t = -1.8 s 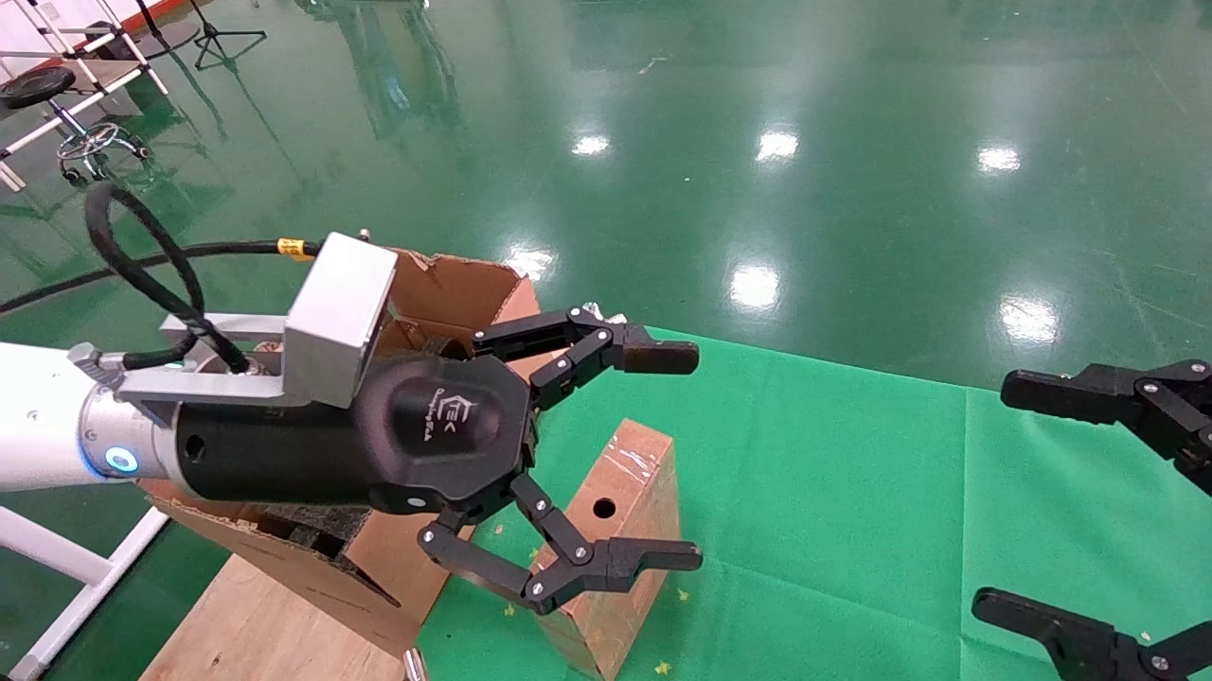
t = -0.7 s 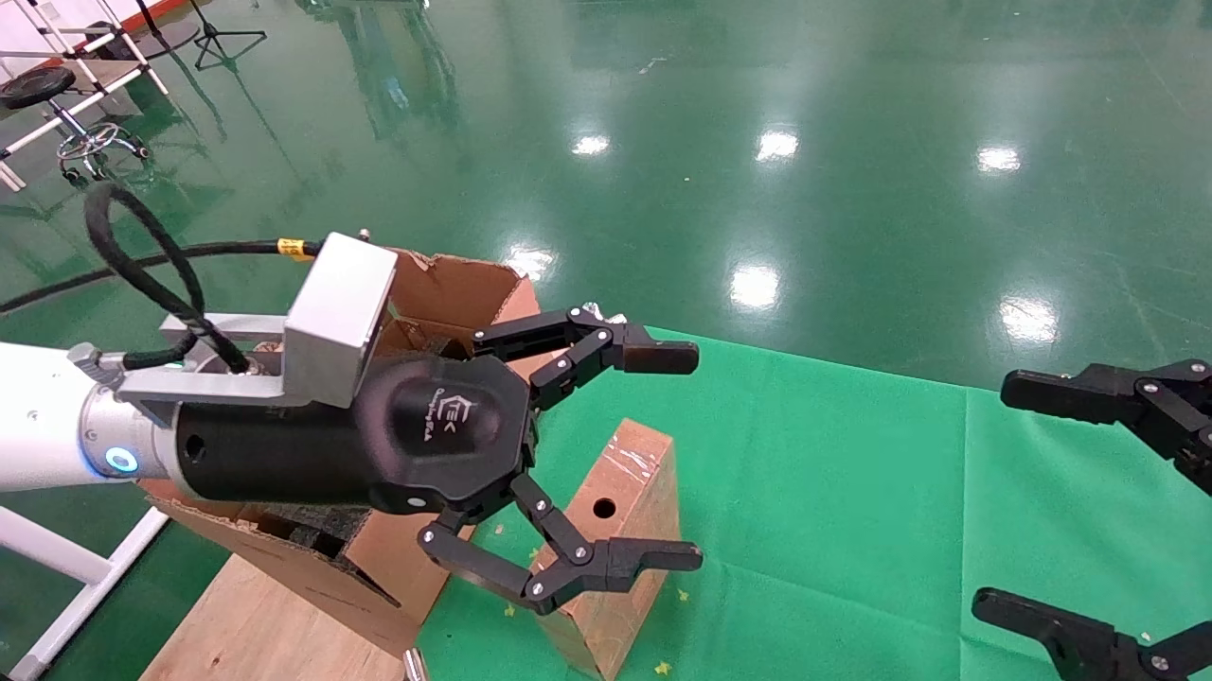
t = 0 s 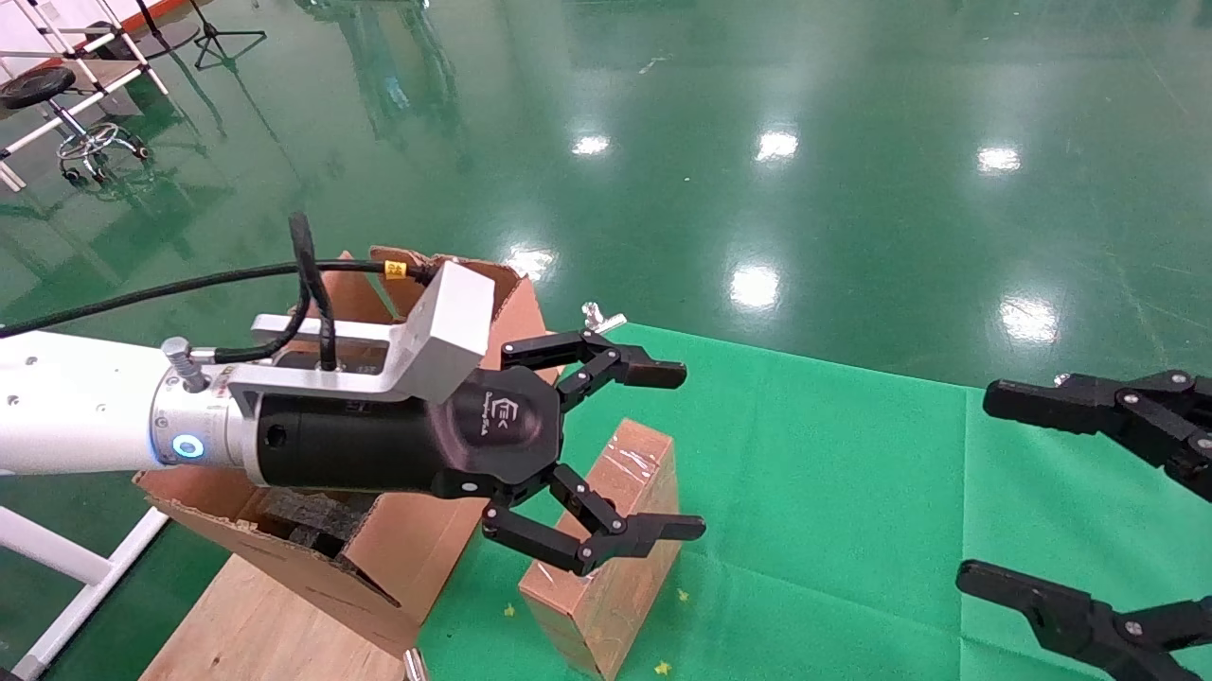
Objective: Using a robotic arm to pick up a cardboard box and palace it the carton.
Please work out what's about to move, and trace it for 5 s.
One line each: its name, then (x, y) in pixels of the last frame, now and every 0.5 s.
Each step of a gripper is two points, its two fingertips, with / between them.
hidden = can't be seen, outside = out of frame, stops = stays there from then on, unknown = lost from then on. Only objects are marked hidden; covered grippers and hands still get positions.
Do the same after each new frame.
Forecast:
small taped cardboard box: (604, 549) (604, 549) (604, 549) (604, 549) (604, 549) (604, 549) (601, 553) (595, 522) (559, 387) (447, 386) (335, 385)
robot's left gripper: (692, 524)/(683, 391) (650, 434)/(630, 340) (642, 466)/(618, 385) (638, 529)/(612, 450) (645, 559)/(618, 480) (644, 564)/(619, 484) (647, 559)/(625, 490) (640, 513)/(627, 476) (542, 275)/(533, 260) (319, 232)/(307, 221) (283, 303)/(271, 296)
robot's right gripper: (1176, 652)/(1189, 459) (1144, 597)/(1154, 485) (1132, 551)/(1135, 518) (1131, 539)/(1133, 529) (1131, 539)/(1133, 529) (1132, 541)/(1133, 527) (1134, 566)/(1141, 505) (1157, 622)/(1170, 471) (1187, 664)/(1199, 454) (1194, 672)/(1205, 451) (1194, 672)/(1205, 451)

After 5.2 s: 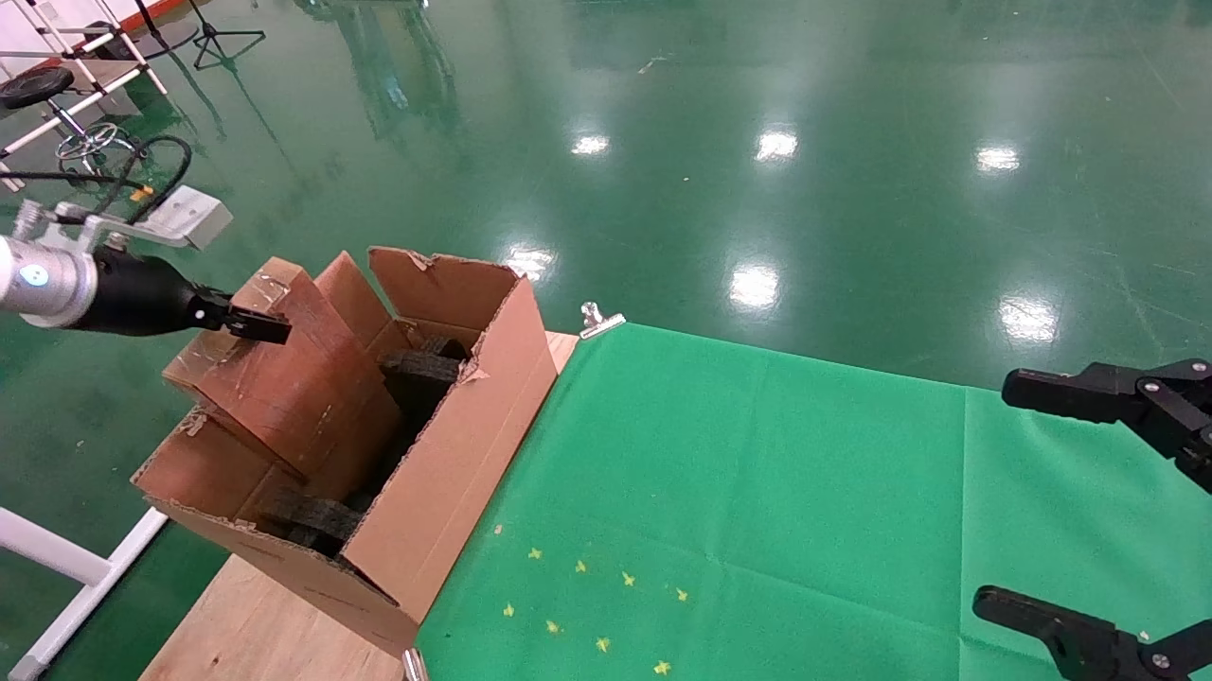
small taped cardboard box: (290, 384) (306, 406) (322, 429) (333, 442) (333, 445) (345, 456) (384, 488) stops
robot's left gripper: (288, 316)/(276, 309) (305, 353)/(294, 346) (329, 394)/(318, 386) (340, 420)/(330, 414) (337, 424)/(325, 416) (339, 392)/(315, 375) (359, 312)/(318, 279) (397, 305)/(354, 264) (492, 309)/(455, 260) (581, 336)/(550, 269) (656, 415)/(638, 308)

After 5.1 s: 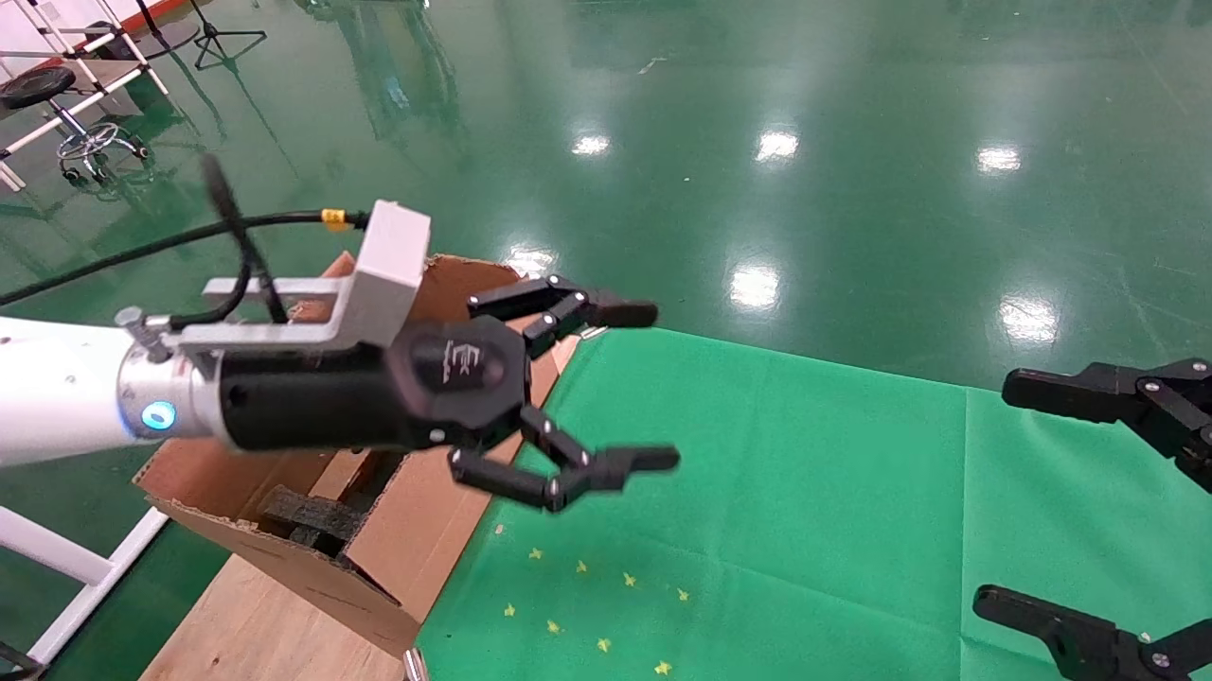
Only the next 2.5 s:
robot's left gripper: (668, 442)/(654, 322) (692, 565)/(696, 388) (691, 549)/(692, 379) (690, 541)/(691, 374) stops

